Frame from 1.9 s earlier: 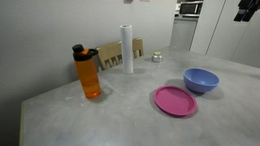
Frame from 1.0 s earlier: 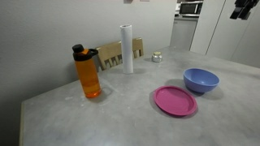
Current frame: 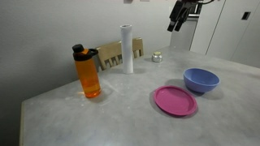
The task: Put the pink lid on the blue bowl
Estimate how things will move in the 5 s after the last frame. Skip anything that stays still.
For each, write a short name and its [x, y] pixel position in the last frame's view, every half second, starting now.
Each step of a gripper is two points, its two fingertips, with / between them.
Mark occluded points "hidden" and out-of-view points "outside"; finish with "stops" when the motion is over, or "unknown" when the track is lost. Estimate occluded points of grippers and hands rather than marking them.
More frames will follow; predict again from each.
pink lid: [175, 101] [175, 101] [175, 101] [175, 101] [175, 101] [175, 101] [175, 101] [175, 101] [175, 101] [177, 101] [182, 103]
gripper: [176, 30]/[171, 31] [170, 36]/[163, 36] [170, 37]/[159, 36] [169, 47]/[152, 46] [161, 71]/[145, 69] [157, 72]/[142, 71] [157, 76]/[137, 75] [159, 78]/[139, 76] [172, 90]/[151, 91] [173, 87]/[155, 90] [174, 87]/[157, 92]

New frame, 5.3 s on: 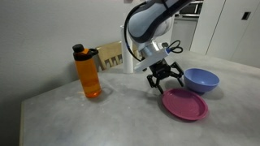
gripper: [182, 86]/[164, 93] [181, 85]/[163, 92] [176, 87]/[159, 93] [175, 88]/[158, 93] [174, 91]/[156, 95] [174, 91]/[156, 95] [174, 91]/[156, 95] [173, 91]/[155, 95] [173, 91]/[155, 95] [168, 90]/[150, 91] [165, 90]/[148, 91]

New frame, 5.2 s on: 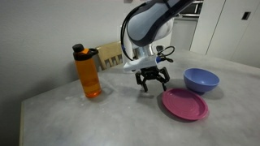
pink lid: [185, 104] [185, 104] [185, 104] [185, 104] [185, 104] [184, 104] [179, 102] [180, 101] [187, 99] [188, 84] [187, 73]
gripper: [165, 90]/[147, 92] [165, 92]/[147, 93] [165, 93]/[148, 93] [168, 95]/[150, 93] [173, 96]/[155, 93] [170, 96]/[156, 93] [161, 94]/[157, 93] [162, 94]/[160, 94] [168, 92]/[165, 92] [166, 79]/[164, 79] [166, 70]/[164, 71]

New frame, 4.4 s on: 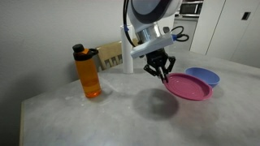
pink lid: [188, 86] [187, 76] [191, 72] [199, 68] [203, 68] [205, 69] [207, 70] [208, 72] stops
gripper: [167, 82]/[164, 82] [165, 71]/[163, 72] [171, 69]/[168, 70] [179, 66]/[177, 66] [185, 66]/[183, 67] [190, 69]/[188, 69] [189, 69]/[187, 69] [191, 72]/[189, 73] [197, 72]/[188, 75] [206, 60]/[188, 69] [207, 55]/[188, 65]

